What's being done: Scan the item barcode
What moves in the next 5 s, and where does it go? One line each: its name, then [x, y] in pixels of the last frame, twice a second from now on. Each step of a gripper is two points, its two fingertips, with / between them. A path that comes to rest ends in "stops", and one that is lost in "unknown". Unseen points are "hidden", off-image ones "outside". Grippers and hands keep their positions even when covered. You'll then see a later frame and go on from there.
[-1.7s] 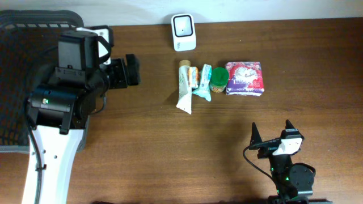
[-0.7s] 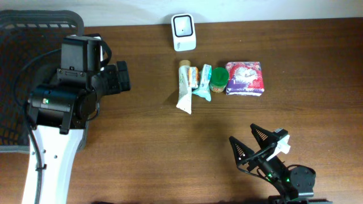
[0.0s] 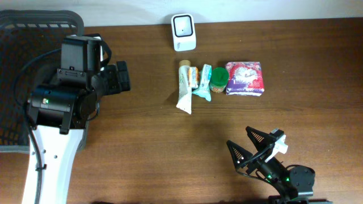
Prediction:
purple and red packet: [244, 78] [244, 78] [244, 78] [244, 78] [244, 78] [248, 80] [265, 89] [281, 98] [290, 113] [259, 106] [256, 99]
robot's right gripper: [229, 142]/[246, 129] [237, 136]/[256, 119] [282, 103]/[319, 97] [260, 66]/[292, 64] [267, 69]/[292, 73] [254, 81]/[266, 86] [250, 92]/[252, 93] [280, 86]/[282, 86] [293, 108]/[301, 111] [234, 100]/[257, 100] [264, 85]/[292, 92]

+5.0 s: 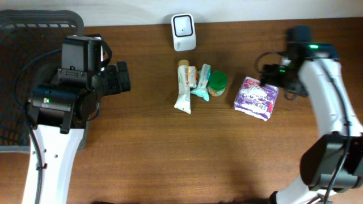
purple and red packet: [256, 99] [254, 95] [251, 91] [238, 81] [217, 68] [197, 54] [218, 67] [250, 88] [282, 108] [262, 104] [249, 101]
robot's right gripper: [264, 85]/[292, 92] [264, 89]/[279, 100] [260, 95]/[260, 95] [255, 59]/[255, 59] [203, 44]/[203, 44] [204, 46]/[204, 46] [252, 63]/[252, 63] [307, 91]/[308, 91] [276, 95]/[288, 98] [245, 74]/[273, 77] [263, 86]/[282, 93]

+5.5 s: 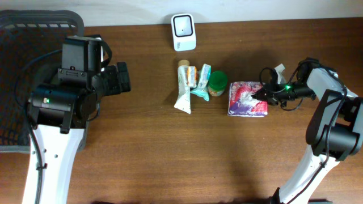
purple and red packet: [248, 99] [237, 47] [237, 19] [257, 28] [276, 37] [338, 72] [354, 84] [356, 88] stops
robot's right gripper: [253, 97]/[254, 97] [272, 39]/[272, 39] [203, 10]/[203, 10] [190, 19]/[190, 19] [276, 21]/[276, 22] [362, 77]/outside outside [336, 45]/[339, 65] [229, 66]/[248, 73] [208, 74]/[231, 76] [197, 79]/[221, 75]

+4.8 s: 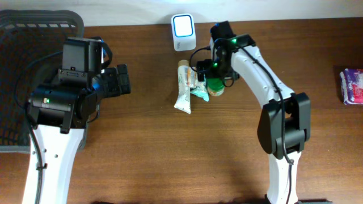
white tube with gold cap: [183, 87] [184, 87] [186, 87] [186, 87] [186, 87] [186, 87] [173, 89] [157, 91] stops
small orange pack: [192, 77] [193, 78] [194, 79] [194, 79] [194, 79] [194, 79] [182, 81] [167, 84] stops
teal pouch: [201, 86] [201, 87] [204, 87] [204, 87] [204, 87] [204, 87] [192, 89] [176, 91] stops
small teal tissue pack: [202, 77] [203, 79] [205, 80] [205, 80] [205, 80] [204, 80] [199, 82] [193, 84] stops
robot's right gripper: [200, 79]/[224, 77] [200, 79]/[224, 73] [194, 78]/[219, 73] [192, 76]/[215, 71] [186, 80]/[207, 75] [190, 84]/[209, 80] [168, 90]/[185, 85] [186, 86]/[203, 83] [190, 67]/[216, 64] [215, 65]/[237, 74] [215, 70]/[233, 83]

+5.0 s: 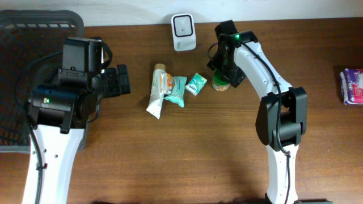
green-lidded jar: [222, 79] [226, 87] [228, 92] [228, 96] [228, 96] [228, 96] [228, 96] [228, 96] [228, 96] [226, 97] [224, 97]
robot's right gripper: [215, 70]/[233, 83] [219, 82]/[234, 87] [217, 91]/[242, 88] [219, 91]/[244, 98] [219, 92]/[243, 100] [216, 95]/[240, 100] [216, 94]/[237, 100] [219, 94]/[238, 102] [222, 94]/[236, 102] [216, 98]/[233, 100] [213, 94]/[236, 103]

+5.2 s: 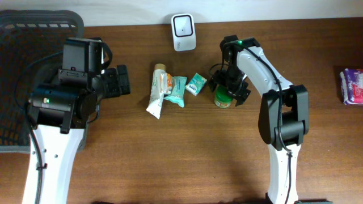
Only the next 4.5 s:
green-lidded jar: [223, 97] [223, 97] [222, 95] [221, 83] [216, 54] [215, 45] [213, 46] [209, 50] hidden hidden
robot's right gripper: [214, 92]/[235, 105] [213, 97]/[230, 108] [216, 99]/[229, 106] [209, 81]/[224, 88] [208, 45]/[213, 61] [206, 36]/[207, 54] [205, 35]/[206, 53] [203, 38]/[205, 56] [192, 38]/[206, 45] [178, 16]/[192, 21]

